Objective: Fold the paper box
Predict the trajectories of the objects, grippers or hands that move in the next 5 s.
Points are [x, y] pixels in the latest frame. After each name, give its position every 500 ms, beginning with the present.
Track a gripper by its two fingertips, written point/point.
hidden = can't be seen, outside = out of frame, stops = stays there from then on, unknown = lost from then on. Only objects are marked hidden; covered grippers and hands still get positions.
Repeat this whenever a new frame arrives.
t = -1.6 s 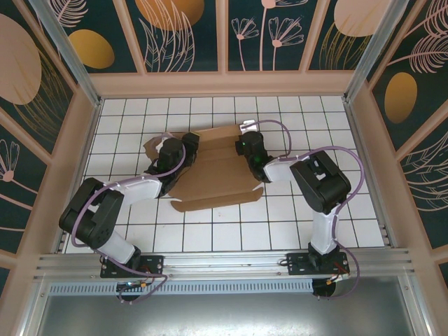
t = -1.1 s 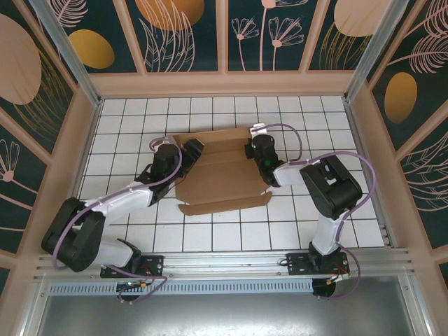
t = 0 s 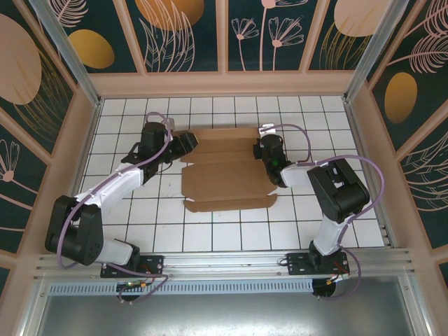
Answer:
robot's left gripper: [186, 144]/[195, 139] [186, 143]/[197, 137] [181, 132]/[193, 127] [189, 137]/[199, 132] [194, 132]/[196, 130] [183, 132]/[189, 129] [195, 158]/[199, 157] [189, 150]/[196, 147] [186, 154]/[195, 150] [194, 149]/[202, 145] [197, 153]/[205, 148]

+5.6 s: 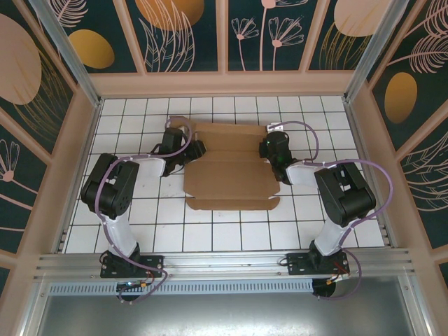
robot's left gripper: [195, 151]/[203, 148] [194, 151]/[202, 148] [196, 150]/[203, 147] [198, 152]/[206, 148] [160, 135]/[172, 132] [147, 139]/[156, 134] [177, 150]/[184, 146] [186, 151]/[194, 148] [186, 155]/[196, 153] [186, 146]/[197, 146] [189, 146]/[202, 147]

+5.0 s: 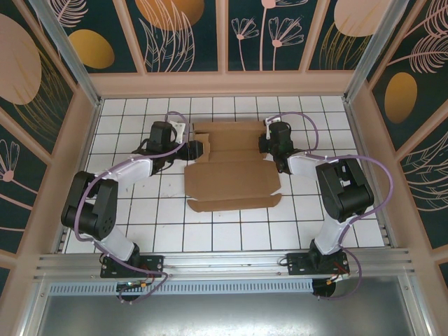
brown cardboard box: [232, 167] [230, 165] [227, 162] [219, 163] [219, 162] [227, 166] stops
robot's left gripper: [189, 146]/[202, 147] [185, 137]/[198, 140] [187, 133]/[195, 135] [183, 132]/[186, 133] [183, 132]/[185, 133] [181, 140]/[193, 141] [180, 134]/[193, 135] [184, 117]/[196, 115] [188, 130]/[196, 128] [189, 130]/[197, 128] [183, 125]/[195, 122]
robot's right gripper: [265, 136]/[266, 135] [265, 136]/[266, 135] [264, 136]/[265, 136] [259, 139]/[260, 138] [259, 137]/[261, 137] [265, 136]/[266, 136] [267, 136]/[269, 136] [267, 137]/[269, 136] [265, 138]/[269, 138] [262, 137]/[275, 135] [238, 125]/[253, 116]

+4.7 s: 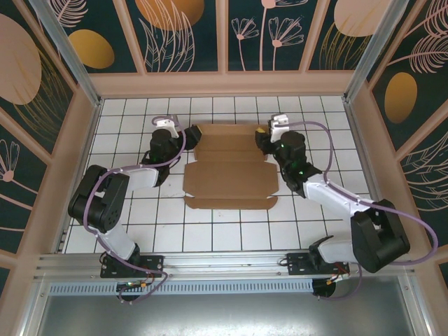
brown cardboard box: [231, 167] [231, 167] [232, 164] [240, 150] [249, 139] [245, 151] [244, 154] [236, 154] [223, 155] [215, 155] [213, 155]
robot's left gripper: [188, 130]/[198, 128] [171, 110]/[186, 108] [158, 117]/[174, 114] [154, 117]/[170, 113] [153, 116]/[170, 113] [153, 116]/[169, 112] [153, 116]/[169, 112] [151, 116]/[167, 111] [144, 114]/[160, 109] stops
robot's right gripper: [260, 129]/[272, 126] [226, 132]/[238, 117] [223, 128]/[228, 117] [243, 113]/[247, 109] [255, 129]/[263, 128] [255, 147]/[267, 153] [271, 149]/[284, 158] [241, 172]/[251, 182] [236, 151]/[249, 154] [233, 141]/[243, 130] [235, 144]/[237, 140]

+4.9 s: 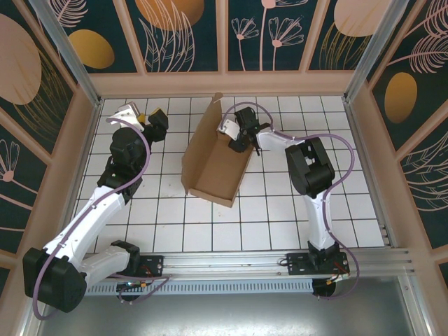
brown cardboard box: [214, 155] [211, 155] [211, 157] [211, 158] [211, 157] [215, 154] [229, 155] [229, 155] [229, 155] [229, 155] [226, 152]
robot's left gripper: [143, 114]/[158, 109] [143, 114]/[158, 109] [144, 114]/[159, 110] [146, 115]/[161, 110] [149, 116]/[163, 111] [150, 116]/[165, 112] [153, 118]/[169, 114] [154, 126]/[170, 124] [159, 145]/[176, 148] [172, 141]/[186, 146] [181, 137]/[184, 139]
robot's right gripper: [233, 145]/[238, 137] [241, 150]/[242, 149] [247, 157]/[248, 155] [248, 162]/[261, 155] [242, 166]/[249, 162] [251, 161]/[253, 160] [262, 165]/[276, 163] [260, 134]/[267, 132] [270, 126]/[282, 117] [270, 129]/[280, 120] [266, 125]/[268, 124]

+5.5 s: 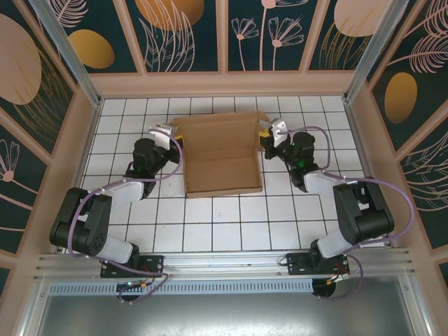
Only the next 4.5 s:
brown cardboard box: [221, 153] [217, 153] [215, 153] [214, 156] [214, 161] [214, 166] [214, 171] [214, 173] stops
robot's left gripper: [181, 136]/[182, 136] [181, 137]/[183, 137] [175, 134]/[179, 133] [175, 134]/[180, 132] [176, 141]/[180, 140] [175, 148]/[178, 148] [176, 153]/[178, 152] [176, 156]/[179, 155] [176, 159]/[179, 158] [180, 162]/[182, 162]
robot's right gripper: [260, 133]/[260, 132] [257, 132]/[257, 132] [249, 137]/[249, 137] [248, 135]/[249, 135] [251, 142]/[251, 142] [252, 147]/[252, 147] [253, 153]/[253, 153] [251, 156]/[251, 156] [247, 162]/[250, 162] [240, 173]/[254, 169]

